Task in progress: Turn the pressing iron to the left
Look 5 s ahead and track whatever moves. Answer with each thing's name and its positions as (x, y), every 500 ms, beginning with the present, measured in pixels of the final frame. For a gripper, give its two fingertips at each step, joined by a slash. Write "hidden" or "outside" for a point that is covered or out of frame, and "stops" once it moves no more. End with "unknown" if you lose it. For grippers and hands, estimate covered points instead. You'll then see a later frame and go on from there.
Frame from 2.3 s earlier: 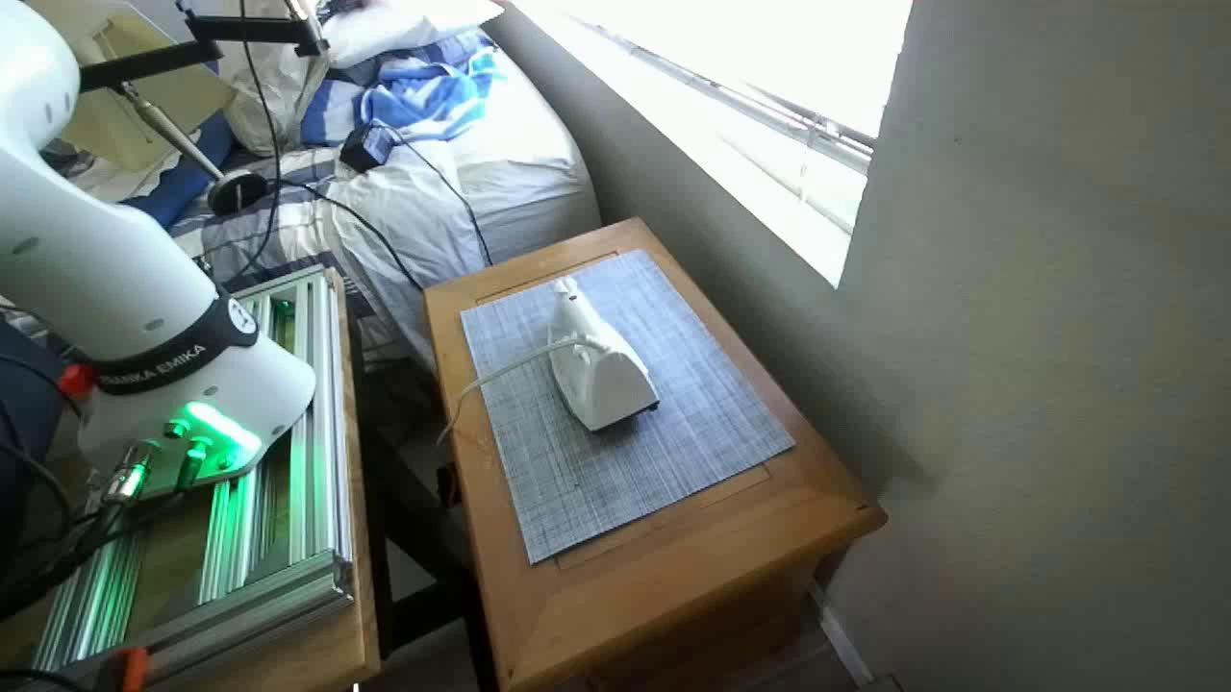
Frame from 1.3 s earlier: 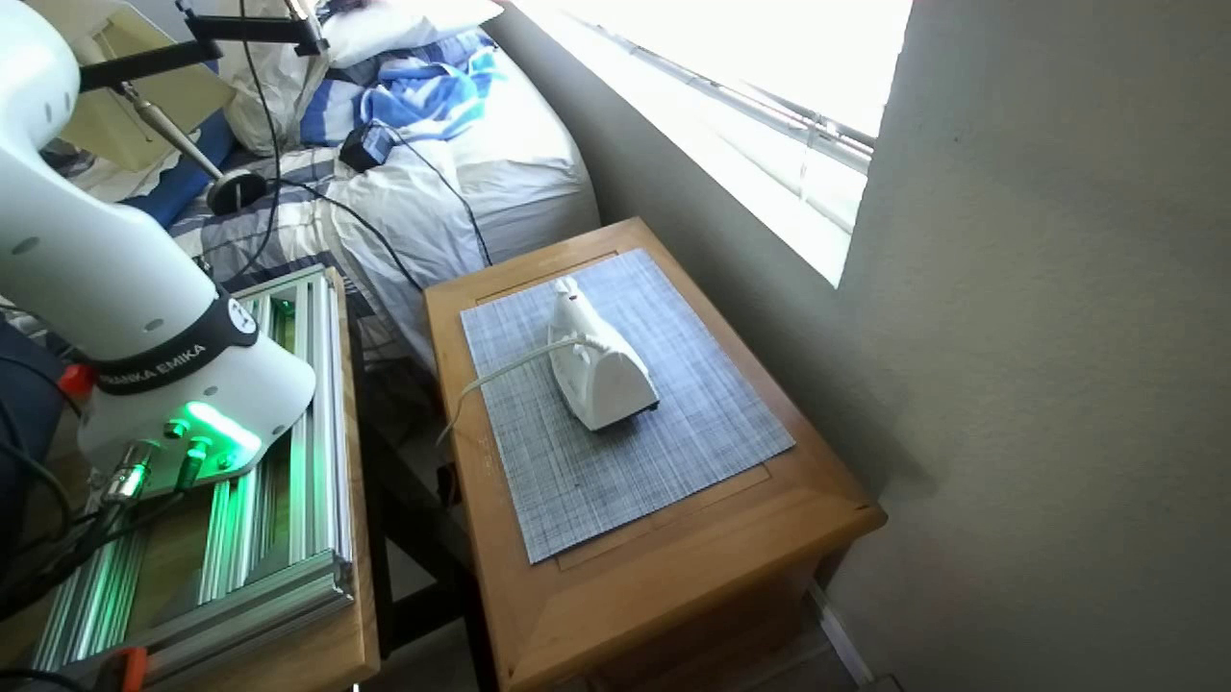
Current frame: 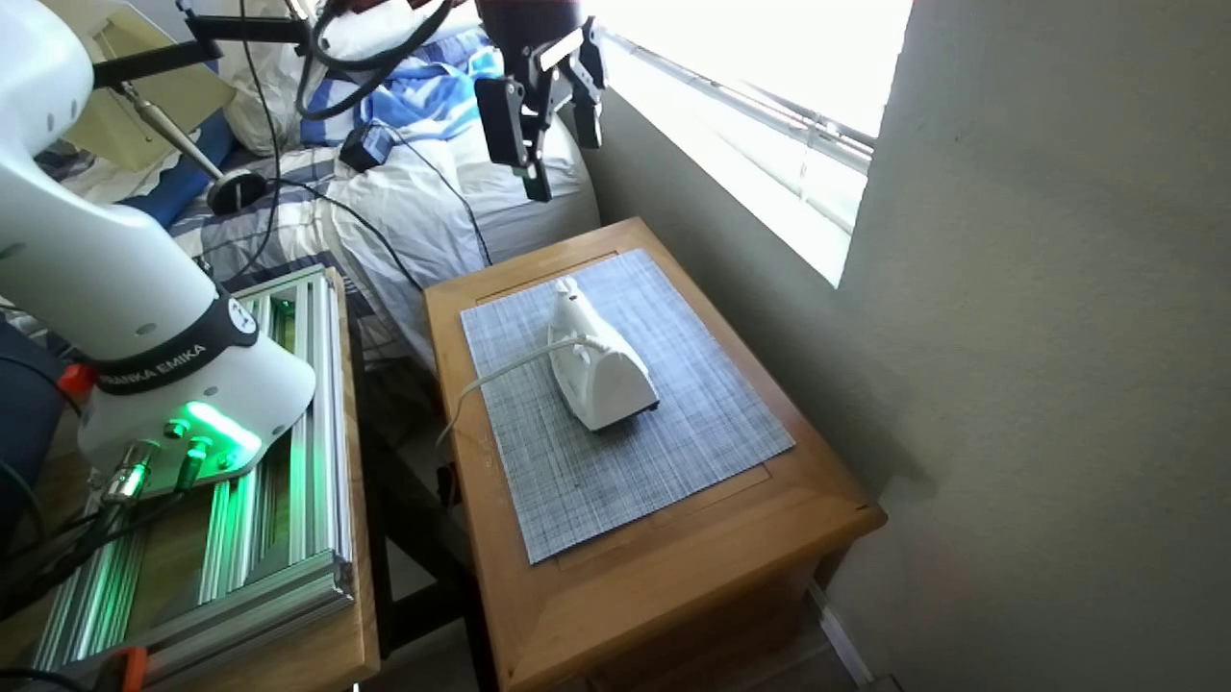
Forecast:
gripper: (543, 198)/(591, 150) (536, 202)/(583, 155) (504, 216)/(560, 176) (519, 251)/(578, 217) (519, 294)/(578, 264) (526, 322)/(585, 291) (540, 334)/(592, 304) (547, 334)/(605, 301) (562, 331)/(593, 314) (558, 331)/(594, 310) (546, 332)/(602, 299)

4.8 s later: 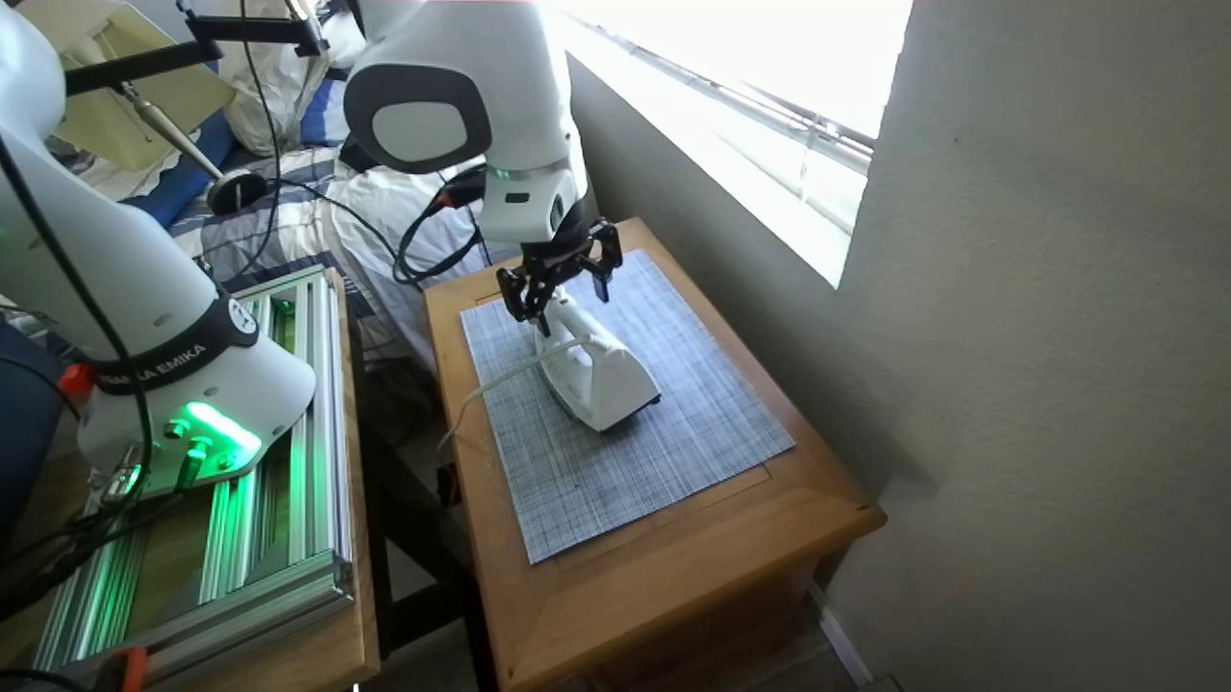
white pressing iron: (592, 363) (592, 363) (592, 363) (592, 363) (592, 363) (595, 355) (598, 344) (595, 333) (596, 327) (586, 343) (583, 336)
gripper: (547, 330)/(600, 299) (550, 341)/(596, 313) (548, 351)/(600, 319) (568, 352)/(592, 336) (579, 349)/(584, 346) (580, 347)/(585, 343) (576, 330)/(580, 326) (571, 324)/(575, 320) (573, 318)/(577, 314) (564, 334)/(567, 330) (568, 331)/(570, 327)

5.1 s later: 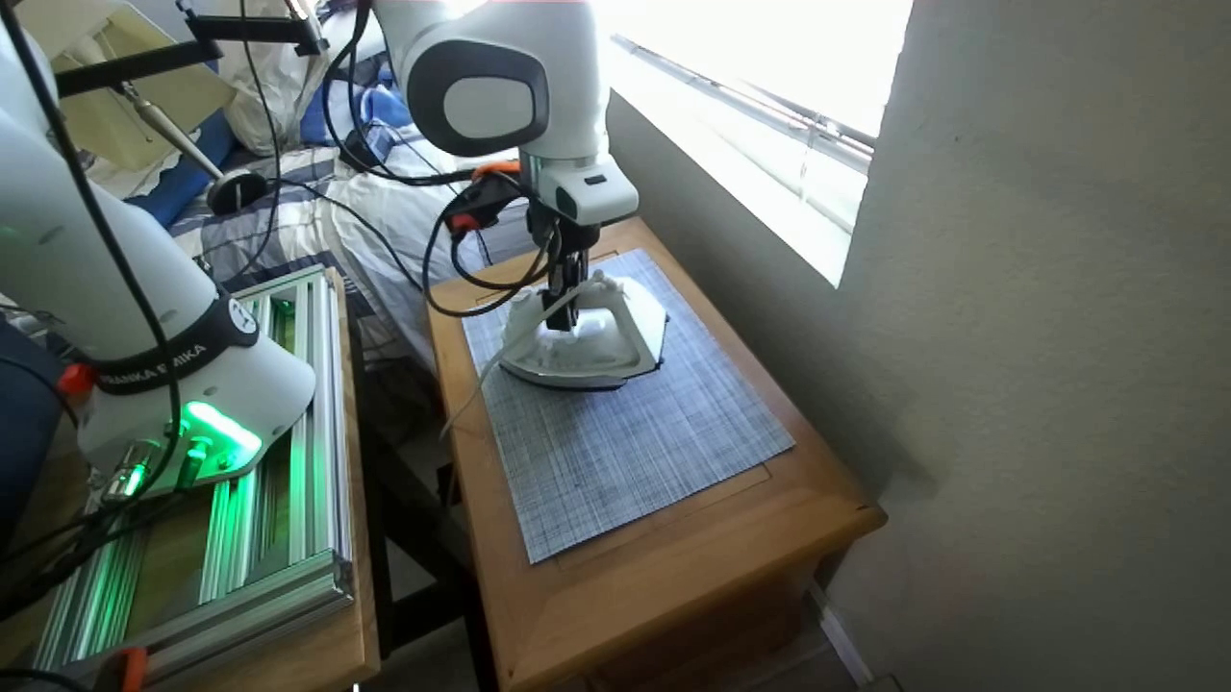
gripper: (569, 330)/(570, 326) (572, 327)/(572, 323) (573, 327)/(572, 324) (571, 334)/(570, 331) (580, 338)/(574, 324) (591, 331)/(577, 301) (573, 313)/(564, 279) (552, 296)/(555, 260) (552, 289)/(558, 269) (532, 292)/(533, 292) (521, 298)/(521, 297)

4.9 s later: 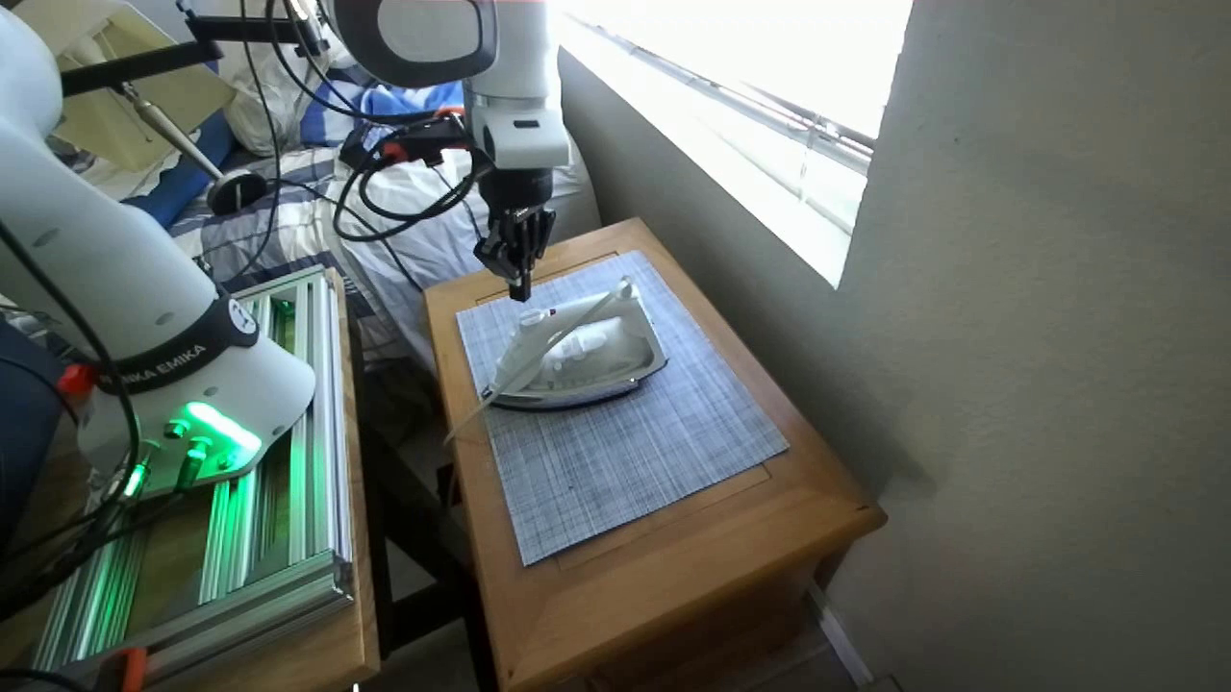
gripper: (522, 297)/(522, 297) (517, 301)/(517, 301) (532, 307)/(533, 307) (534, 308)/(535, 308) (544, 309)/(544, 308) (549, 307)/(549, 307) (550, 307)/(550, 307) (552, 308)/(552, 308) (567, 300)/(567, 299) (553, 287)/(569, 266) (550, 244)/(554, 208)

